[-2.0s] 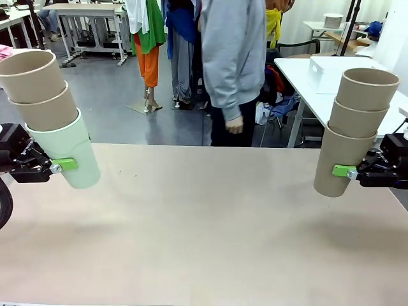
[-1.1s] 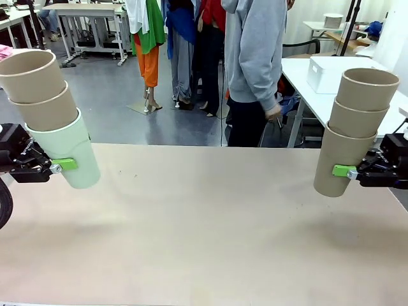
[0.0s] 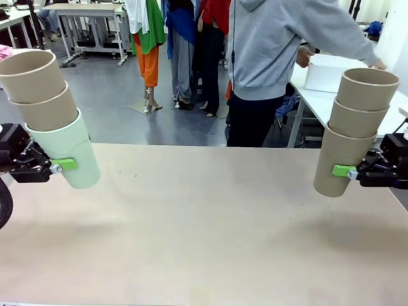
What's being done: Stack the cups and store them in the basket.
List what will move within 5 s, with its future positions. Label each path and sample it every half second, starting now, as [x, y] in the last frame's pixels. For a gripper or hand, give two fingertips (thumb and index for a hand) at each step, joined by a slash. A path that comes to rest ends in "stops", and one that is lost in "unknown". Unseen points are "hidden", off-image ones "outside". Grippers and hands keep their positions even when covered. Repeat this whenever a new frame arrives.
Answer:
white plastic basket: [344, 73] [331, 50] [319, 50] [314, 56] [297, 70] [258, 94] [231, 103] [214, 135] [205, 170] [209, 177] [210, 176]
hand on the left: [381, 67]/[385, 69] [350, 42]/[349, 47] [333, 42]/[333, 48] [320, 46]/[319, 53] [282, 57]/[282, 66] [209, 76]/[211, 89] [170, 77]/[170, 96] [152, 98]/[145, 117] [134, 127]/[122, 144] [131, 135]/[119, 151] [133, 130]/[122, 147]
hand on the right: [314, 54]/[309, 65] outside [305, 27]/[301, 31] [312, 32]/[317, 35] [313, 44]/[319, 47] [295, 65]/[303, 71] [284, 73]/[291, 81] [279, 108]/[286, 118] [284, 135]/[292, 149] [289, 138]/[297, 152] [290, 144]/[297, 158]

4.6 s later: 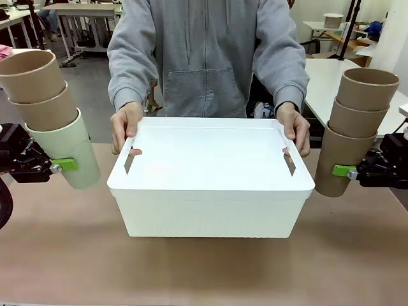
stack of three brown cups: [353, 131] [353, 131] [353, 131] [353, 131] [364, 106] [321, 88] [231, 135] [220, 162] [215, 175] [208, 182] [210, 197]
hand on the left: [131, 135]/[119, 152] [134, 129]/[123, 146] [137, 122]/[126, 140] [140, 115]/[130, 135] [142, 117]/[133, 138] [142, 120]/[133, 138] [140, 122]/[133, 136] [138, 124]/[132, 136] [138, 126]/[132, 138] [138, 127]/[132, 139] [139, 129]/[134, 141]
hand on the right: [290, 138]/[298, 152] [290, 146]/[297, 159] [290, 155]/[295, 167] [289, 163]/[294, 174] [290, 166]/[295, 175] [291, 167]/[295, 175] [291, 169]/[295, 177] [290, 169]/[294, 178] [288, 169]/[292, 178] stops
robot's right gripper: [321, 150]/[333, 169] [321, 150]/[333, 169] [321, 150]/[333, 169] [321, 150]/[333, 169] [328, 128]/[343, 148] [297, 116]/[302, 135] [241, 155]/[237, 178] [234, 173]/[228, 196] [232, 183]/[227, 207] [223, 189]/[218, 212] [224, 188]/[219, 212]

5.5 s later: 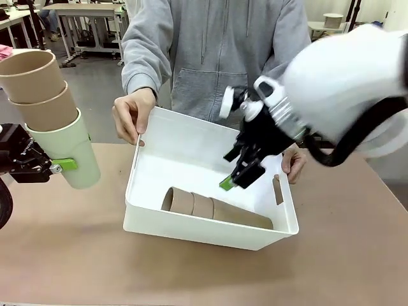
white plastic basket: [210, 181] [213, 176] [215, 171] [217, 170] [217, 168] [217, 169] [216, 169] [216, 170] [216, 172] stops
stack of three brown cups: [216, 213] [224, 206] [231, 200] [232, 198] [231, 194] [224, 197] [217, 199] [212, 201] [214, 203] stops
stack of green and brown cups: [53, 119] [53, 119] [53, 119] [53, 119] [53, 119] [52, 115] [50, 111] [60, 105] [116, 92] [166, 87] [189, 114]
hand on the left: [141, 131]/[136, 142] [136, 131]/[132, 141] [133, 130]/[129, 139] [134, 129]/[131, 135] [134, 128]/[130, 135] [133, 137]/[130, 144] [132, 146]/[130, 154] [131, 154]/[129, 163] [130, 157]/[128, 165] [129, 159]/[127, 167] [129, 158]/[124, 166]
hand on the right: [286, 171]/[290, 180] [292, 154]/[298, 165] [297, 140]/[304, 152] [299, 137]/[306, 150] [299, 132]/[307, 146] [296, 125]/[304, 139] [292, 118]/[301, 133] [290, 113]/[298, 128] [290, 116]/[299, 131] [290, 119]/[299, 134] [289, 120]/[298, 135]
robot's left gripper: [75, 163]/[88, 136] [75, 163]/[87, 136] [75, 163]/[87, 136] [75, 163]/[87, 136] [75, 163]/[87, 136] [75, 163]/[87, 136] [75, 163]/[87, 136] [70, 143]/[82, 115] [102, 113]/[109, 86] [167, 136]/[165, 111] [190, 154]/[187, 132]
robot's right gripper: [226, 161]/[222, 186] [286, 126]/[293, 150] [359, 97]/[377, 116] [362, 97]/[381, 117] stops

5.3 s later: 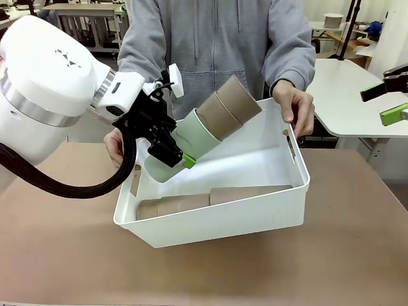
white plastic basket: [214, 174] [216, 172] [218, 172] [221, 173] [216, 173] [216, 173] [217, 165] [218, 164] [218, 150] [218, 126] [215, 109]
stack of three brown cups: [215, 205] [216, 203] [217, 202] [220, 204] [215, 204] [215, 203] [205, 190] [204, 187] [205, 172] [206, 145] [205, 126]
stack of green and brown cups: [203, 129] [209, 147] [213, 161] [210, 170] [204, 177] [204, 175] [199, 165] [199, 163] [201, 150] [203, 127] [203, 111]
hand on the left: [128, 157]/[122, 166] [130, 156]/[127, 165] [133, 156]/[132, 165] [136, 157]/[135, 167] [134, 157]/[133, 167] [134, 157]/[133, 166] [132, 129]/[130, 140] [133, 123]/[130, 135] [138, 110]/[136, 121] [147, 89]/[145, 98] [154, 76]/[151, 81]
hand on the right: [288, 120]/[296, 135] [288, 119]/[297, 134] [289, 120]/[297, 134] [291, 125]/[299, 138] [286, 126]/[295, 140] [286, 124]/[295, 138] [294, 124]/[303, 137] [296, 124]/[306, 137] [293, 112]/[302, 125] [287, 92]/[295, 103] [278, 78]/[285, 88]
robot's left gripper: [194, 165]/[191, 143] [200, 182]/[197, 161] [204, 188]/[202, 167] [204, 190]/[202, 165] [186, 162]/[185, 139] [99, 135]/[114, 112] [33, 133]/[58, 105] [32, 138]/[58, 109] stops

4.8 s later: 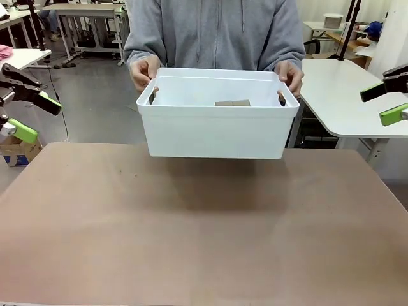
white plastic basket: [217, 112] [211, 107] [215, 103] [240, 94] [275, 81] [307, 63] [322, 56] [332, 60] [345, 74] [346, 78] [346, 78]
stack of three brown cups: [207, 129] [201, 122] [207, 118] [239, 108] [279, 91] [313, 70] [329, 65] [341, 68] [353, 80] stops
stack of green and brown cups: [204, 114] [200, 109] [204, 104] [231, 94] [266, 80] [303, 64] [321, 59] [329, 64] [341, 77] [341, 80] [341, 80]
hand on the left: [152, 76]/[150, 84] [156, 77]/[153, 83] [158, 74]/[156, 80] [192, 72]/[194, 79] [244, 67]/[248, 73] [296, 53]/[299, 59] [325, 50]/[328, 56] [345, 57]/[349, 64] [362, 71]/[365, 77] [361, 75]/[366, 82] [294, 105]/[293, 110]
hand on the right: [283, 80]/[291, 91] [268, 77]/[275, 88] [266, 74]/[272, 82] [272, 60]/[280, 65] [287, 46]/[294, 47] [301, 32]/[307, 33] [305, 30]/[310, 30] [310, 36]/[314, 37] [322, 51]/[327, 52] [323, 54]/[329, 56] outside

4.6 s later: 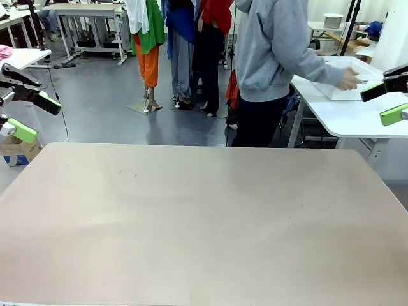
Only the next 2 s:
hand on the left: [358, 74]/[366, 82] [279, 113]/[275, 117] [265, 115]/[262, 120] [257, 123]/[254, 129] [260, 116]/[257, 122]

